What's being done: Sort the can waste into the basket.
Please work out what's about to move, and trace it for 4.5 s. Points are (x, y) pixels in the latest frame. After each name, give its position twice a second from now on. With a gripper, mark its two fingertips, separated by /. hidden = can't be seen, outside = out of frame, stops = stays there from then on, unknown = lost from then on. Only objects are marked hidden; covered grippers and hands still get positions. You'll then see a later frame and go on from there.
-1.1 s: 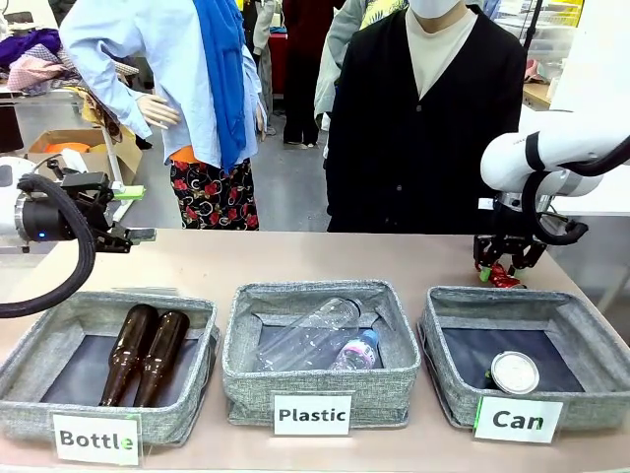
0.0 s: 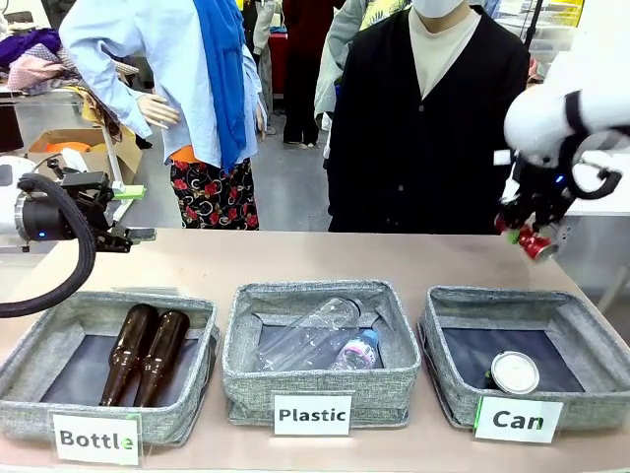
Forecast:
crushed red can: (526, 237) (553, 272) (579, 307) (568, 330) (546, 349) (537, 357) stops
robot's right gripper: (531, 241)/(511, 243) (567, 261)/(561, 272) (579, 316)/(590, 335) (573, 296)/(590, 331) (566, 292)/(584, 330) (549, 284)/(555, 301) (507, 261)/(511, 231) (435, 234)/(424, 194) (441, 234)/(431, 193) (441, 234)/(431, 193)

